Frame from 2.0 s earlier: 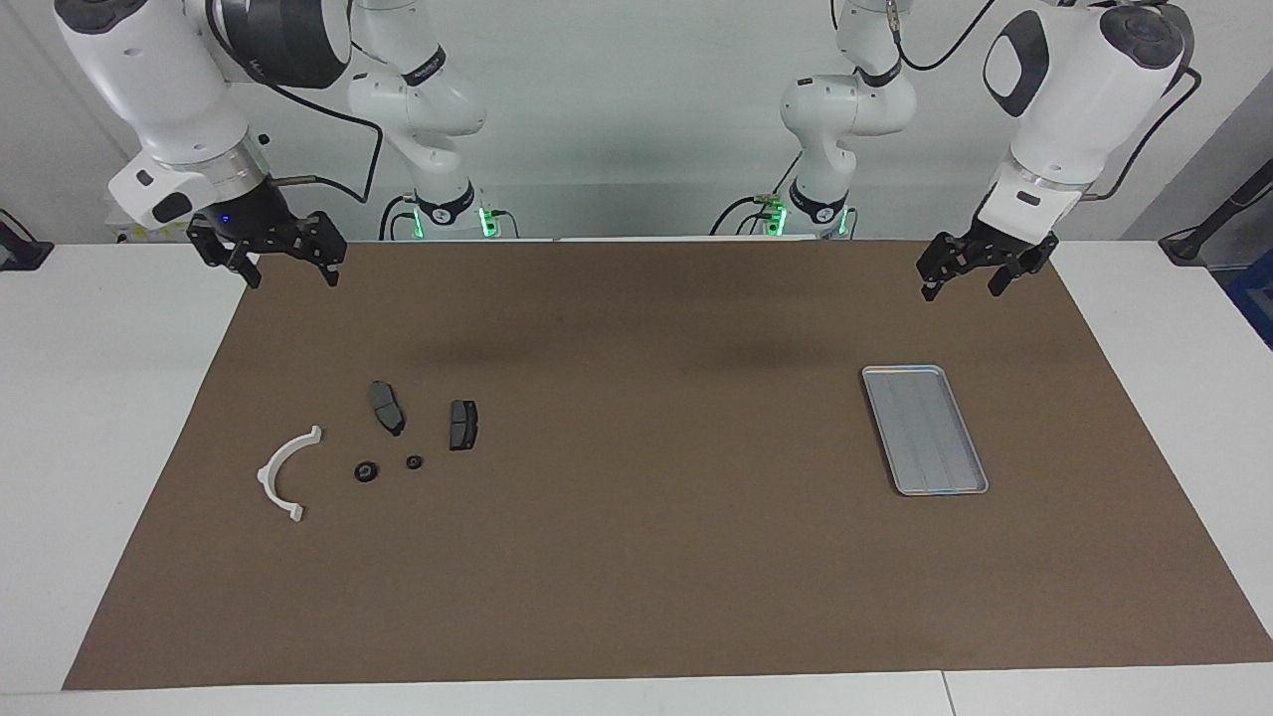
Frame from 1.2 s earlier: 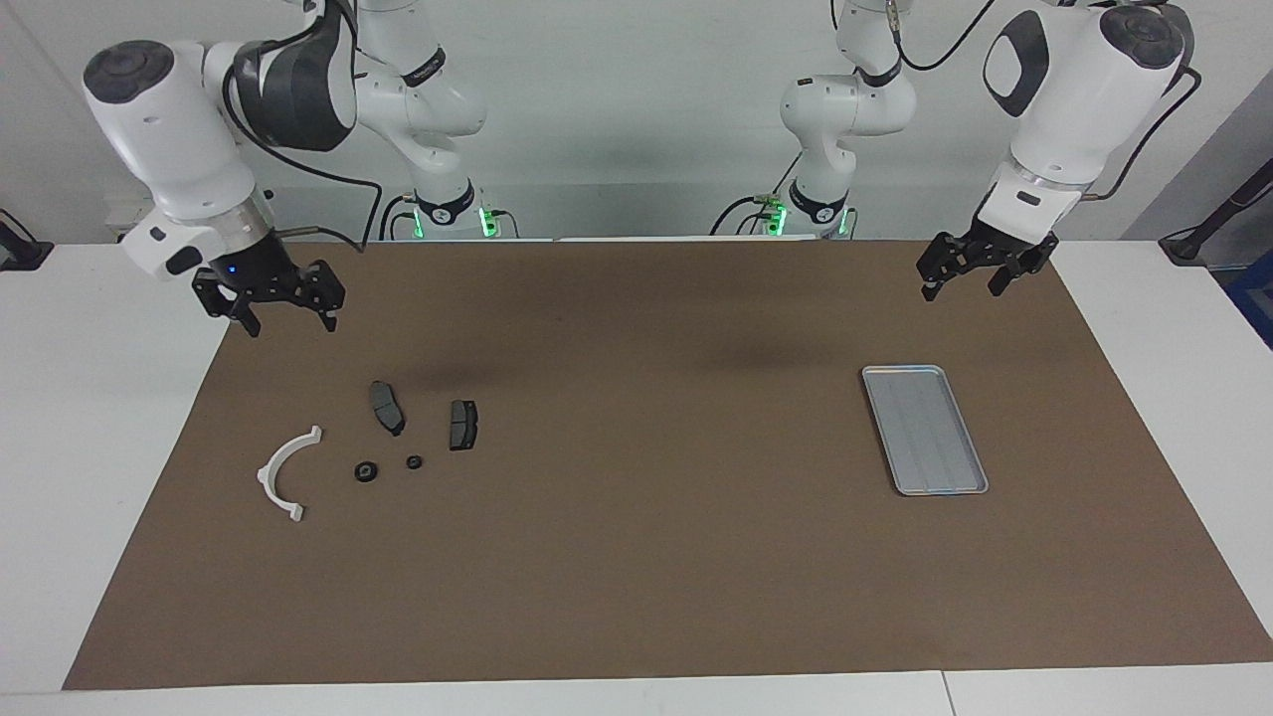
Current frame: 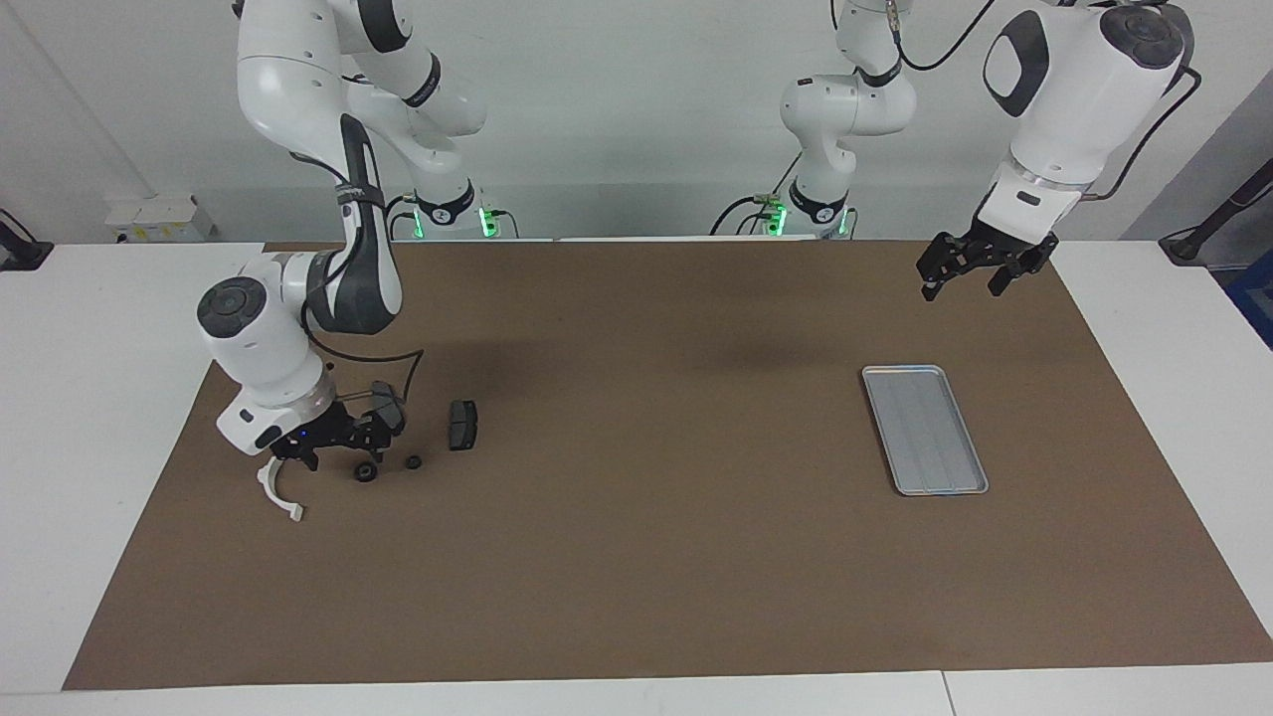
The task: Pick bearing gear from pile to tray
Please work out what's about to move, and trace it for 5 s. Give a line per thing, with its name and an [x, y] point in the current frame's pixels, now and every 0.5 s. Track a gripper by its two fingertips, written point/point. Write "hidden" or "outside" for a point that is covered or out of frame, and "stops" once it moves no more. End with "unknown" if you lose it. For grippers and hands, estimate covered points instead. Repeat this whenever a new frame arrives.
larger black bearing gear: [366, 471] [366, 471] [366, 471] [366, 471] [376, 459] [473, 411] [622, 376] [656, 390] [652, 402] stops
robot's right gripper: [317, 465]/[377, 458] [330, 471]/[388, 464] [333, 472]/[390, 464] [345, 476]/[384, 471] [355, 466]/[377, 463] [460, 415]/[484, 416] [633, 366]/[654, 370] [647, 400]/[667, 403] [645, 405]/[664, 408] stops

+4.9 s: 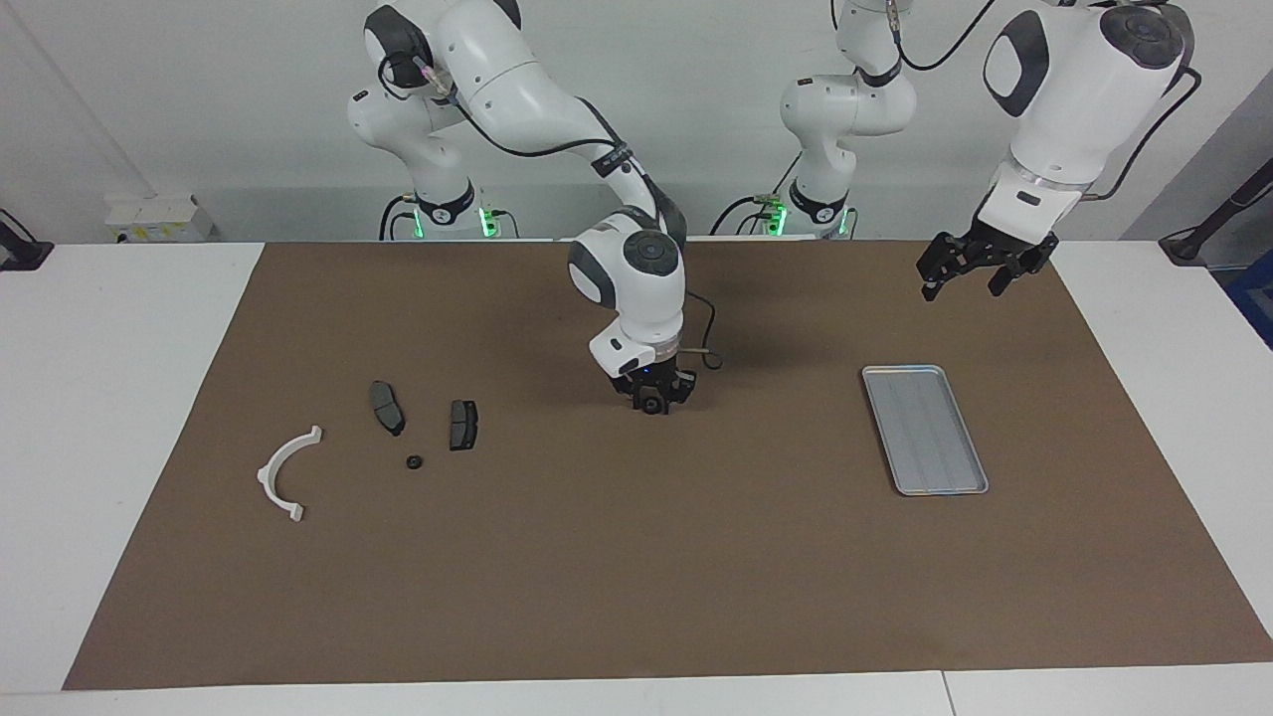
larger black bearing gear: [650, 406] [650, 406] [650, 406] [650, 406] [650, 406] [650, 406] [650, 406] [650, 406] [650, 406] [657, 405] [698, 400]
robot's left gripper: [932, 296]/[993, 290] [931, 296]/[993, 290] [881, 298]/[941, 291] [749, 359]/[805, 345] [669, 410]/[717, 386] [641, 425]/[681, 397] [634, 417]/[671, 394] [634, 416]/[666, 396] [636, 417]/[666, 399] [645, 413]/[660, 404] [695, 409]/[711, 399]
robot's right gripper: [639, 407]/[665, 412] [571, 421]/[620, 427] [392, 457]/[449, 449] [369, 461]/[419, 453] [375, 461]/[424, 454] [379, 464]/[427, 458] [380, 464]/[428, 460] [388, 461]/[431, 458] [407, 462]/[421, 461] [410, 457]/[425, 456] [419, 456]/[434, 455]

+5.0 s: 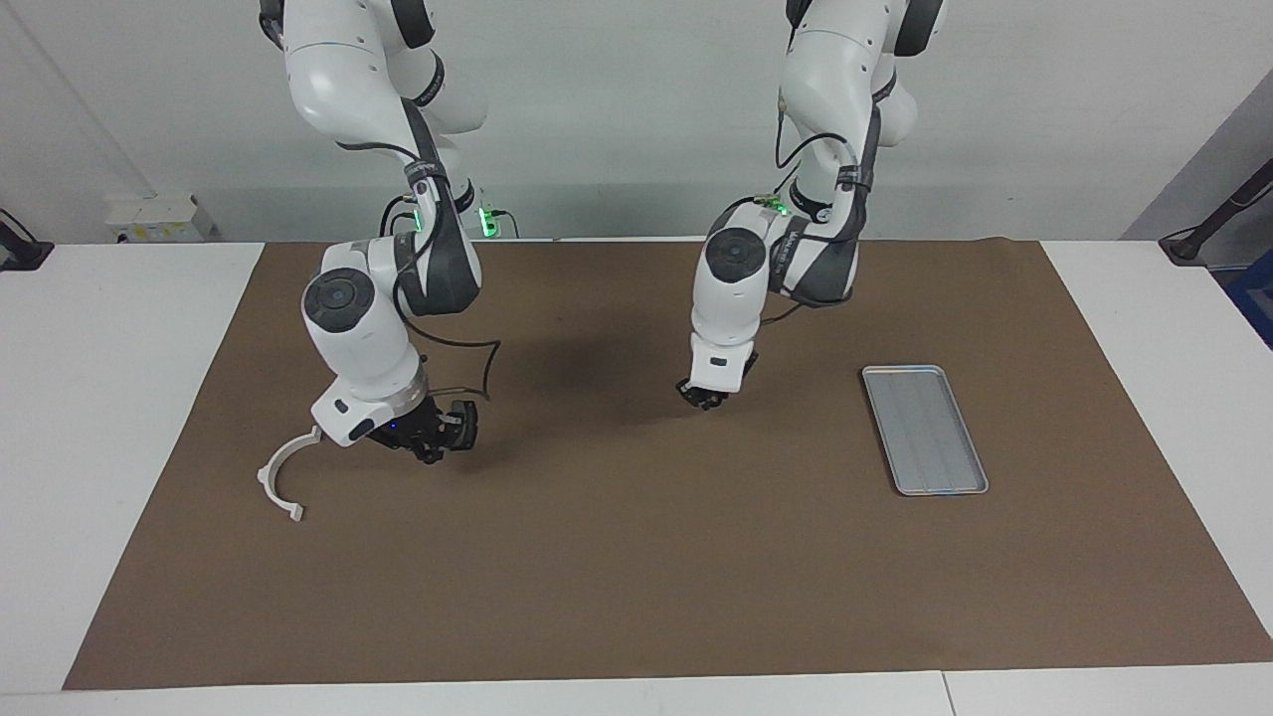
larger black bearing gear: [704, 400] [825, 388] [894, 383] [908, 385] stops
smaller black bearing gear: [430, 455] [580, 405] [655, 388] [656, 403] stops
robot's left gripper: [703, 407]/[719, 397] [838, 388]/[856, 382] [909, 388]/[929, 386] [902, 390]/[921, 388] [897, 393]/[915, 390] [892, 395]/[929, 391] [808, 402]/[854, 385] [658, 412]/[702, 388] [639, 417]/[682, 393] [642, 419]/[678, 397] [641, 417]/[668, 401]
robot's right gripper: [425, 455]/[440, 455] [600, 394]/[614, 395] [654, 395]/[668, 396] [651, 405]/[664, 406] [635, 409]/[661, 412] [555, 432]/[617, 436] [281, 451]/[361, 433] [228, 290]/[311, 285] [269, 274]/[344, 271] [287, 263]/[357, 263] [266, 265]/[337, 262]

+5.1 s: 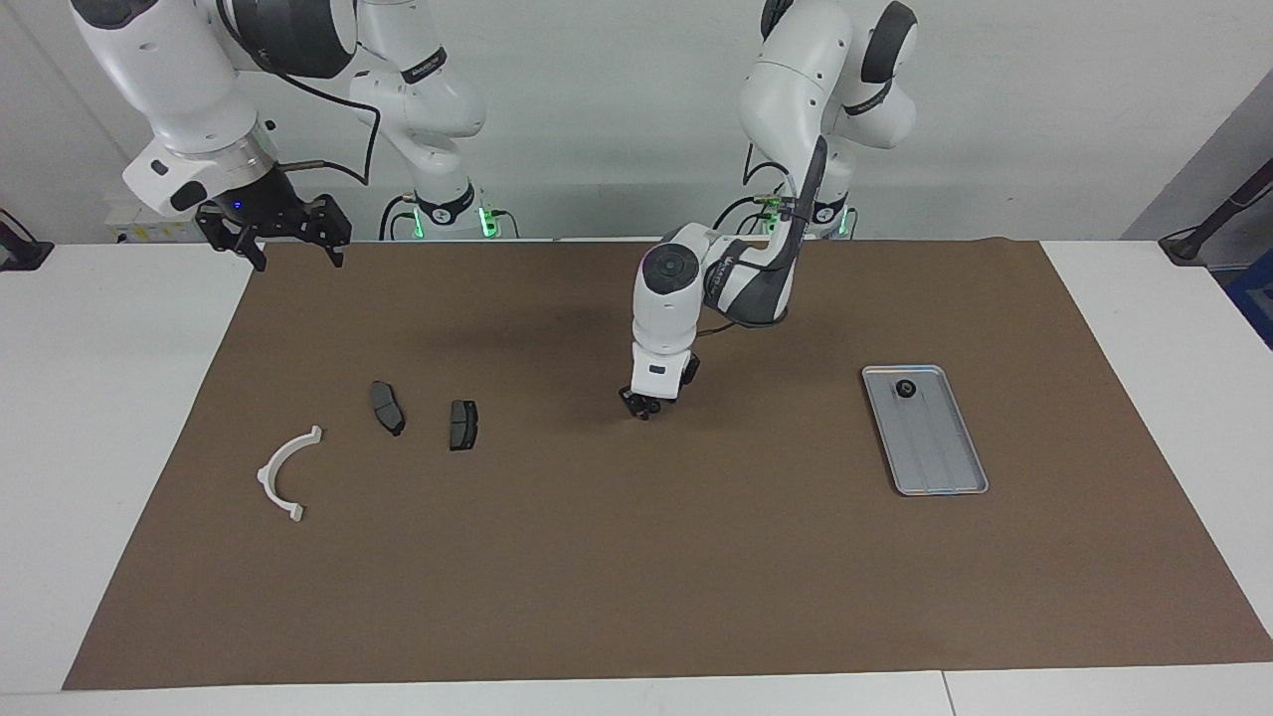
smaller black bearing gear: [654, 406] [672, 408] [760, 415] [897, 425] [936, 431] stops
robot's left gripper: [641, 417]/[666, 401] [649, 413]/[659, 406] [749, 418]/[760, 412] [913, 434]/[926, 430] [928, 435]/[940, 432] [922, 436]/[933, 433] [922, 436]/[933, 433] [914, 436]/[952, 424] [977, 371]/[1025, 353] [986, 290]/[1038, 276] [977, 294]/[1031, 282]

